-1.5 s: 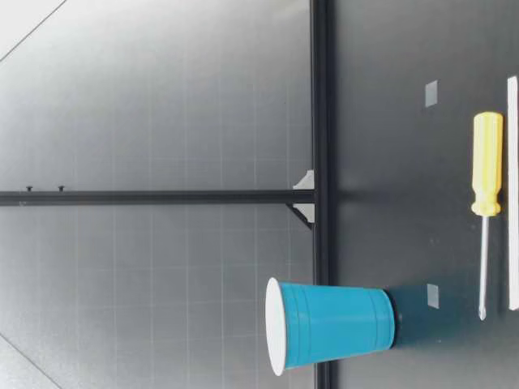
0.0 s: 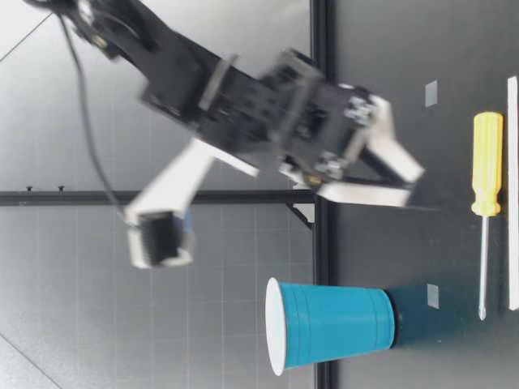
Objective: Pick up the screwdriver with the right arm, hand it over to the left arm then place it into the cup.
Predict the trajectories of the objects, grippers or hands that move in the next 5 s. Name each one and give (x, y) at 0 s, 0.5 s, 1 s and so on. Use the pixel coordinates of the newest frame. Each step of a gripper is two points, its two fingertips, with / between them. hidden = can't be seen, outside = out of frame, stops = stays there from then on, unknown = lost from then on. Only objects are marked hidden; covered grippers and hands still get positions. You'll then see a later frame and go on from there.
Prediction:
yellow-handled screwdriver: (486, 207) (486, 207) (486, 207) (381, 217) (250, 229) (154, 251) (150, 265) (154, 271) (159, 275) (178, 301) (211, 328)
right gripper: (443, 203)/(430, 203) (472, 199)/(454, 199) (500, 195)/(478, 195) (398, 210)/(385, 206) (264, 229)/(263, 221) (165, 255)/(172, 245) (161, 270)/(169, 259) (167, 276)/(178, 264) (178, 282)/(197, 267) (132, 236)/(161, 228) (92, 194)/(127, 192)
left gripper: outside outside outside outside outside (107, 344)/(131, 326) (95, 295)/(116, 285) (93, 284)/(106, 278) (95, 283)/(106, 279) (125, 305)/(132, 302) (170, 326)/(175, 324)

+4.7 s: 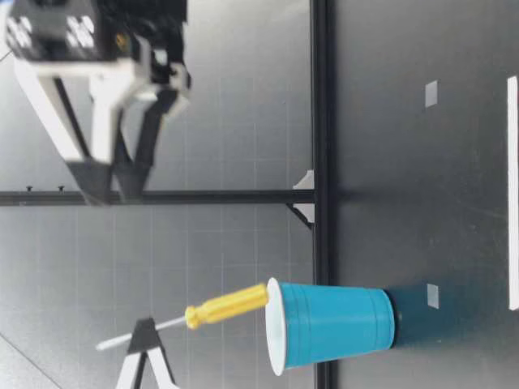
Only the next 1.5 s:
yellow-handled screwdriver: (190, 318) (225, 335) (290, 323) (314, 340)
right gripper: (98, 204)/(132, 201) (88, 188)/(123, 186) stops
left gripper: (144, 320)/(148, 318) (188, 331)/(192, 329) (212, 312)/(216, 310) (203, 304)/(207, 302)

